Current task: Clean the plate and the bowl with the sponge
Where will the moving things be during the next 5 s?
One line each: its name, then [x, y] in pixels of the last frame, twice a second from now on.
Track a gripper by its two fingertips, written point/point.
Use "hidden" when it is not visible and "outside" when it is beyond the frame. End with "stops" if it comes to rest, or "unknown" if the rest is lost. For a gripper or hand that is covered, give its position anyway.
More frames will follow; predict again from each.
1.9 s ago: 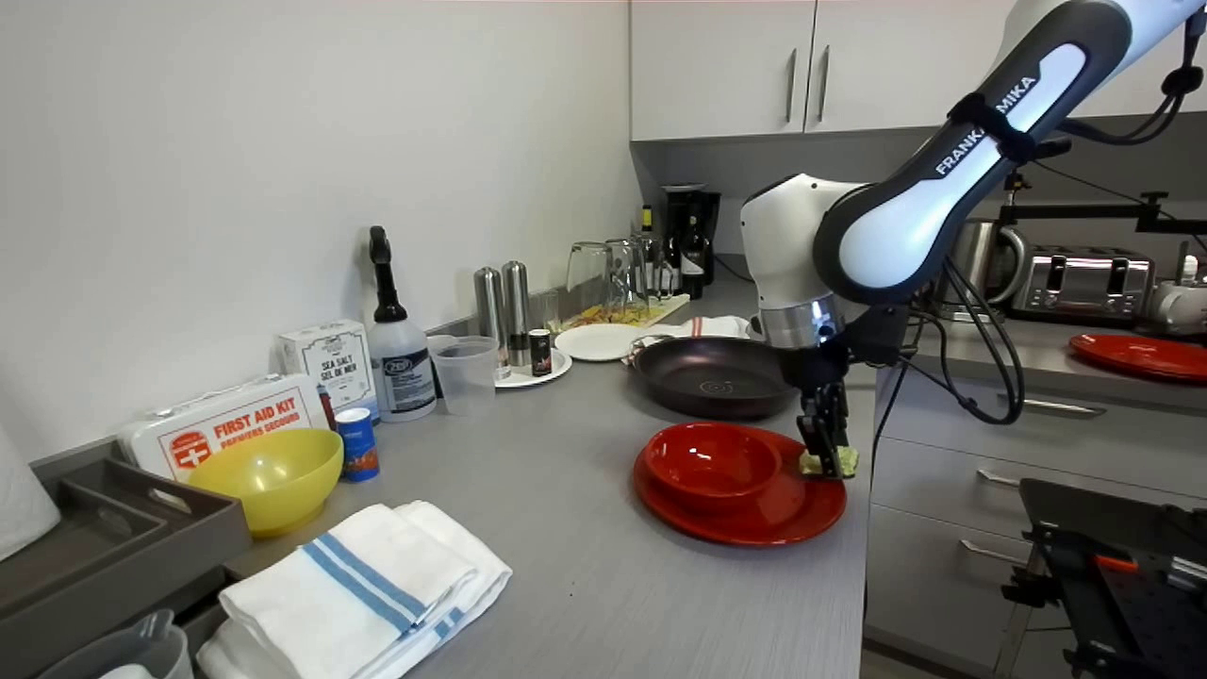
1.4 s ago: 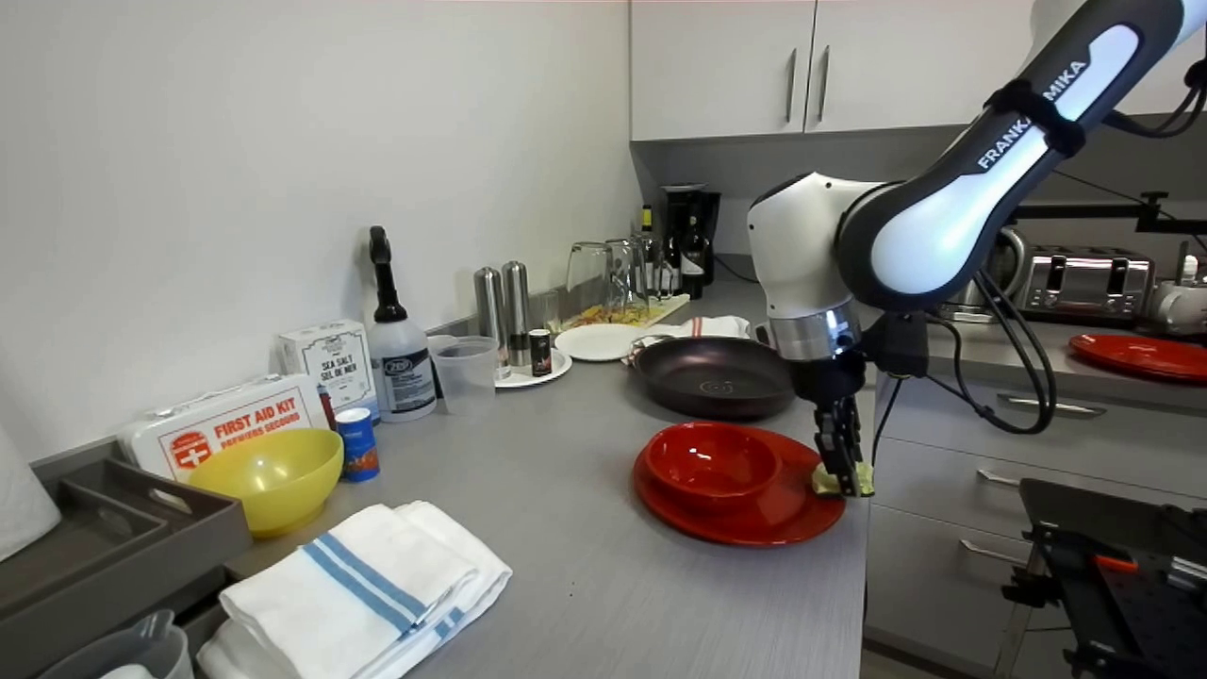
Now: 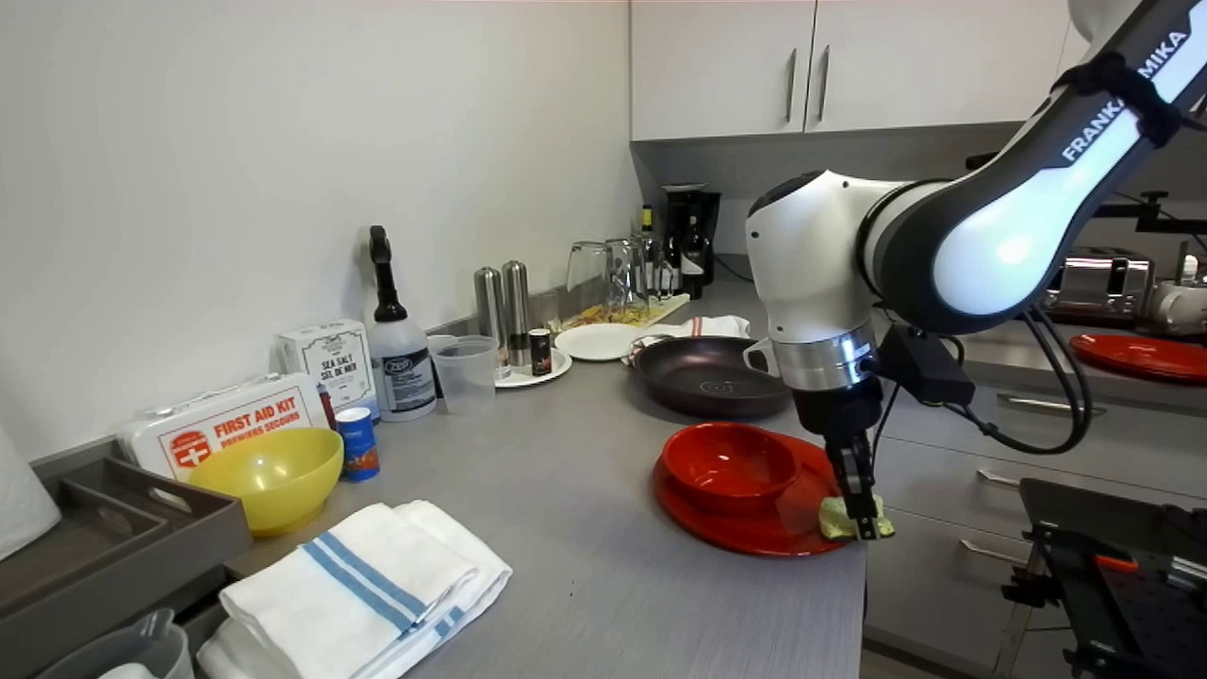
yellow-green sponge: [856, 519] [852, 494] [845, 474] [825, 467] [811, 465] [794, 468] [770, 476] [748, 481] [737, 488] [740, 483] [744, 470]
red bowl: [730, 468] [730, 468] [730, 468] [730, 467] [724, 464] [709, 460] [689, 457] [668, 456] stops
red plate: [762, 492] [763, 492] [764, 492] [764, 492] [758, 490] [745, 486] [723, 484] [700, 482] stops
gripper: [860, 506]/[866, 536] [858, 484]/[859, 510] [856, 463]/[852, 485] [835, 461]/[827, 482] [820, 456]/[811, 477] [806, 459]/[797, 480] [779, 469]/[771, 493] [757, 470]/[748, 494] [748, 482]/[738, 507] [749, 481]/[738, 504] [757, 456]/[745, 477]

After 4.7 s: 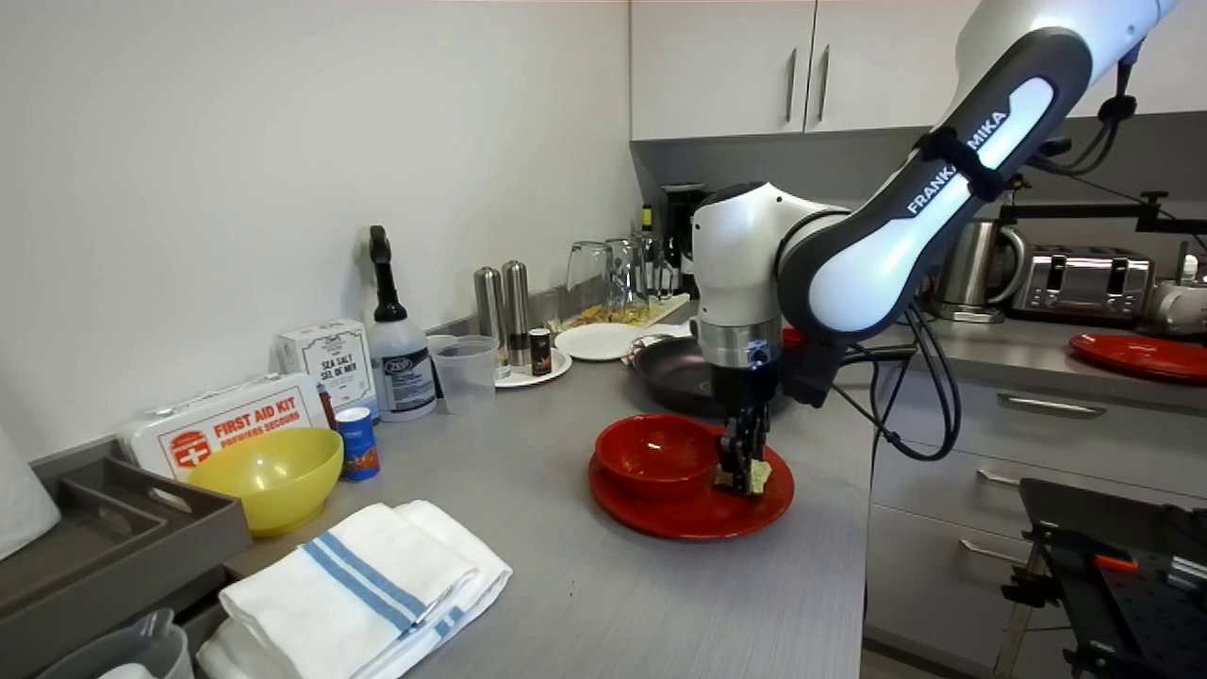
yellow-green sponge: [743, 475] [744, 465] [744, 459] [737, 478] [730, 494] [731, 483] [734, 462] [732, 444] [730, 445] [730, 459] [732, 480]
red bowl: [658, 456] [665, 445] [671, 437] [666, 445] [662, 453] [663, 445] [665, 435] [663, 427] [660, 428] [659, 436] [663, 447]
gripper: [754, 470]/[742, 491] [757, 450]/[745, 470] [756, 451]/[743, 471] [752, 475]/[735, 492] [745, 494]/[726, 507] [745, 486]/[725, 500] [748, 456]/[734, 476] [739, 433]/[729, 457] [736, 431]/[726, 455] [740, 453]/[726, 473] [749, 483]/[730, 498]

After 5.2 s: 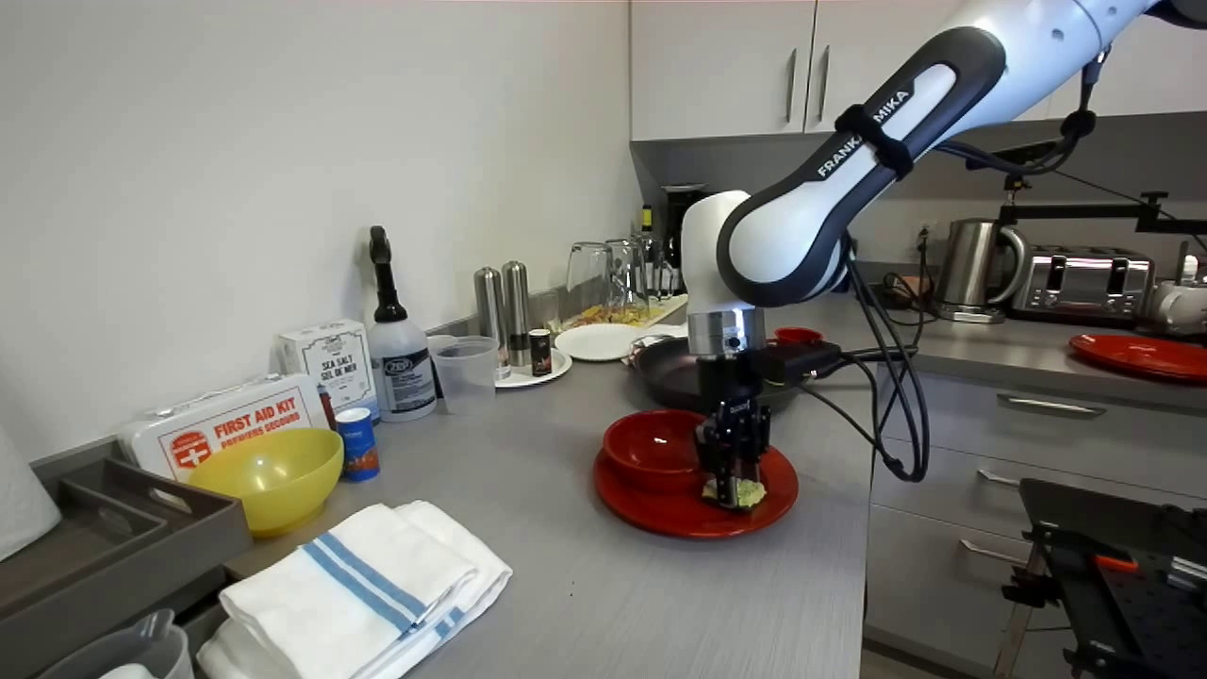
yellow-green sponge: [734, 490] [729, 485] [724, 480] [718, 470] [712, 447] [711, 429] [710, 426] [720, 429] [737, 437] [751, 443] [750, 444]
red bowl: [666, 451] [663, 447] [660, 442] [655, 435] [644, 422] [634, 417] [632, 417] [642, 419] [660, 422] [671, 426] [672, 426]
gripper: [751, 493]/[731, 506] [756, 505]/[733, 513] [750, 496]/[729, 506] [732, 468]/[714, 482] [720, 438]/[706, 458] [717, 420]/[705, 442] [716, 414]/[704, 438] [723, 418]/[711, 441] [749, 428]/[738, 452] [760, 434]/[751, 459] [758, 435]/[749, 461]

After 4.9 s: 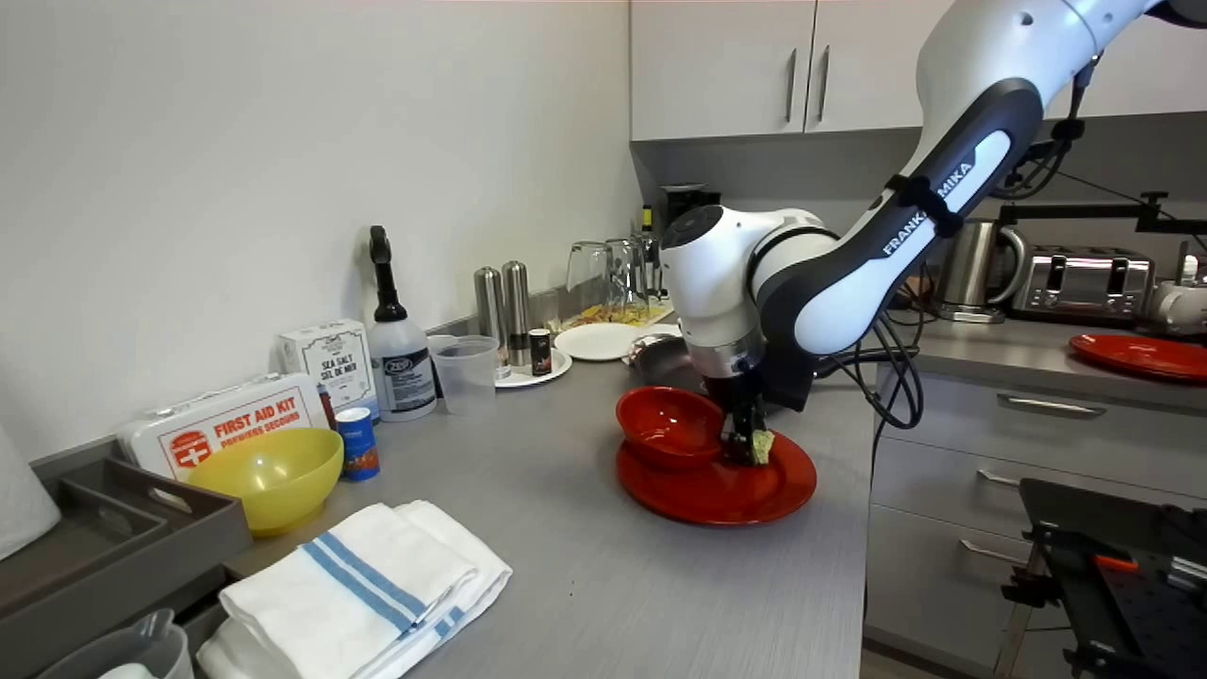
yellow-green sponge: [749, 445] [756, 440] [759, 433] [762, 426] [767, 424] [773, 429] [781, 435] [791, 442] [798, 450] [804, 451] [811, 448]
red bowl: [671, 426] [675, 426] [678, 424] [681, 423] [685, 425] [686, 426] [689, 426] [697, 424] [707, 424] stops
red plate: [717, 471] [718, 470] [723, 468] [726, 466] [726, 466] [726, 466] [729, 466] [736, 466] stops
gripper: [758, 436]/[749, 461] [765, 430]/[756, 454] [772, 425]/[762, 449] [773, 416]/[763, 440] [778, 416]/[768, 439] [783, 420]/[772, 443] [791, 426]/[779, 449] [803, 434]/[792, 458] [811, 442]/[800, 466] stops

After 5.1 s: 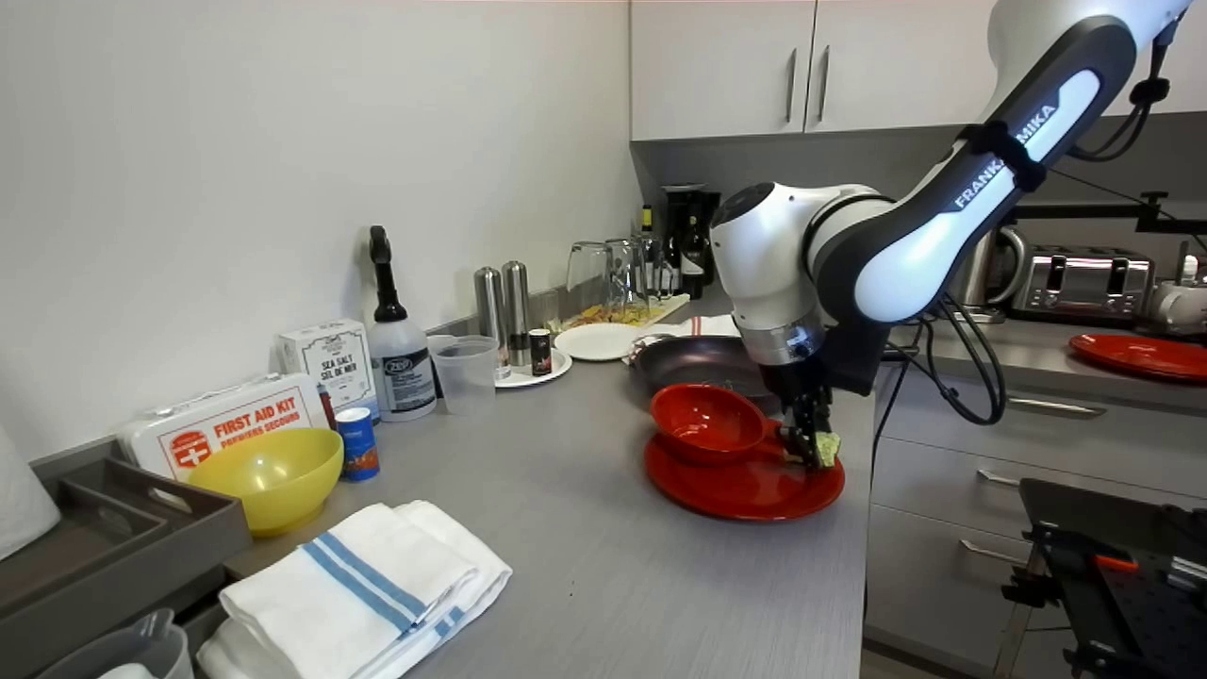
yellow-green sponge: [813, 447] [827, 458] [831, 467] [826, 478] [805, 495] [791, 500] [771, 502] [752, 504] [732, 505] [703, 494] [675, 483]
red bowl: [709, 424] [709, 424] [714, 423] [721, 423] [724, 424] [724, 425] [727, 426] stops
gripper: [823, 439]/[813, 464] [839, 447]/[831, 473] [844, 455]/[835, 482] [839, 469]/[830, 496] [818, 488]/[808, 511] [805, 497]/[792, 516] [788, 502]/[773, 515] [773, 509]/[756, 521] [748, 508]/[729, 519] [717, 502]/[696, 511] [686, 489]/[665, 497]

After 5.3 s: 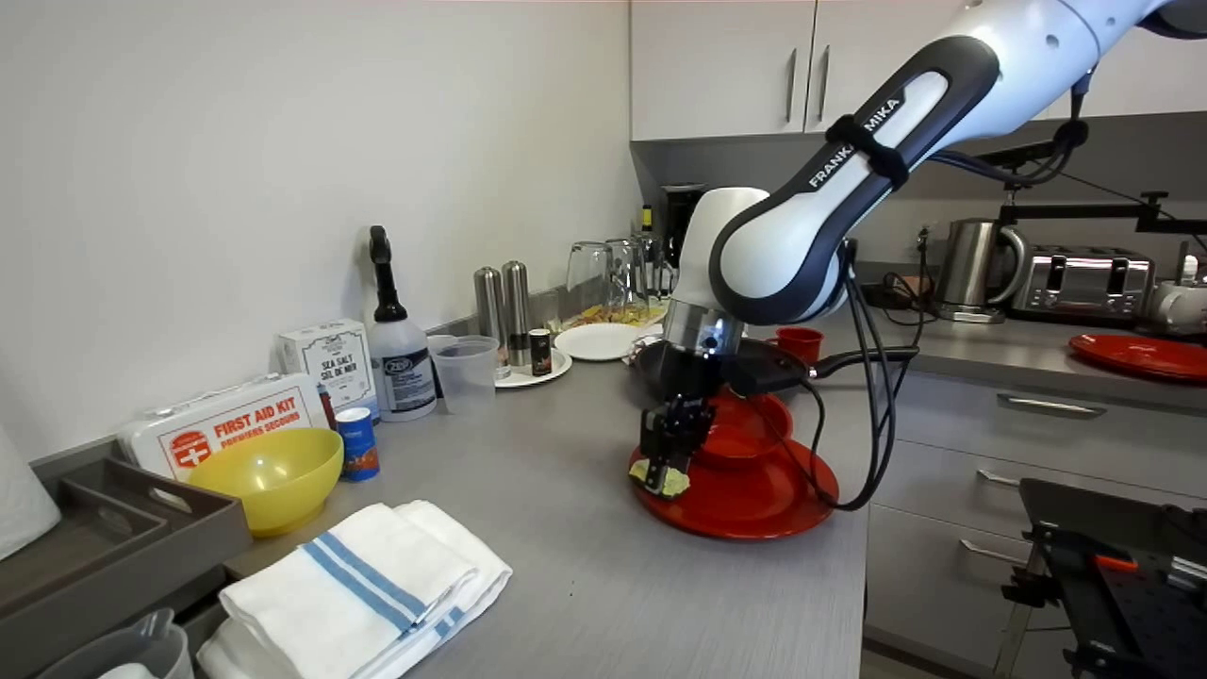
yellow-green sponge: [660, 477] [661, 469] [672, 468] [681, 473] [691, 480] [706, 489] [720, 494] [735, 477] [747, 457] [748, 429] [751, 421]
gripper: [674, 482]/[654, 491] [669, 470]/[651, 481] [687, 469]/[671, 482] [693, 472]/[678, 486] [703, 480]/[690, 495] [719, 492]/[707, 510] [736, 492]/[728, 511] [749, 470]/[741, 487] [761, 458]/[755, 475] [752, 411]/[744, 426] [765, 423]/[754, 438]

